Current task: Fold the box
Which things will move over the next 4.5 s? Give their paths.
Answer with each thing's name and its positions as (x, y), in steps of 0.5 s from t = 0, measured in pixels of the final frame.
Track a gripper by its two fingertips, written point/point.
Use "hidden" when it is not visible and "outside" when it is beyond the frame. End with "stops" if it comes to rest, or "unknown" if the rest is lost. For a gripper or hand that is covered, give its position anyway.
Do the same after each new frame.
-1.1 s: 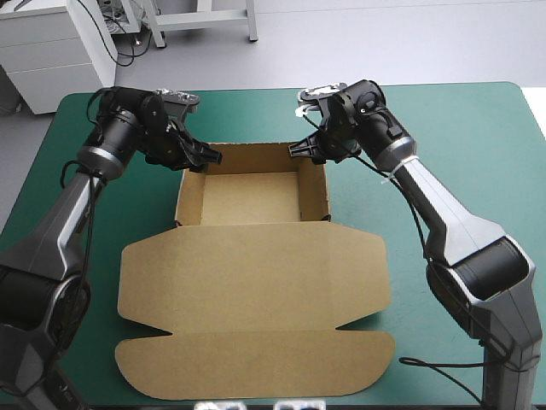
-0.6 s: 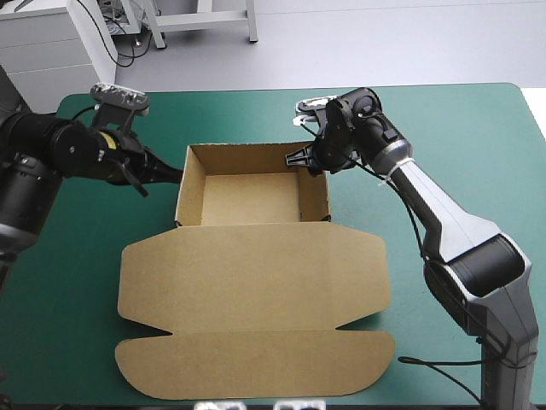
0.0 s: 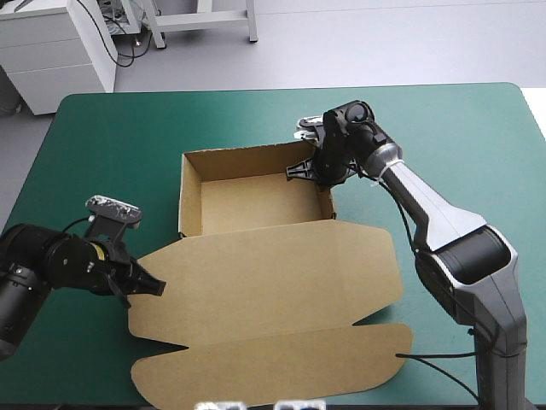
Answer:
brown cardboard box: (267, 277) (329, 226) (417, 232) (452, 238) stops
left gripper: (124, 275)/(154, 288) (117, 315)/(146, 329) (113, 321)/(142, 335) (109, 323)/(139, 337) (108, 320)/(138, 335) (104, 330)/(135, 345) (98, 344)/(132, 360) (96, 349)/(131, 365) stops
right gripper: (320, 190)/(326, 189) (398, 151)/(404, 151) (499, 168)/(505, 169) (534, 185)/(541, 186) (525, 165)/(544, 170) (489, 198)/(522, 200) (450, 283)/(491, 274) (444, 355)/(482, 341) (441, 367)/(479, 353) (441, 367)/(479, 353)

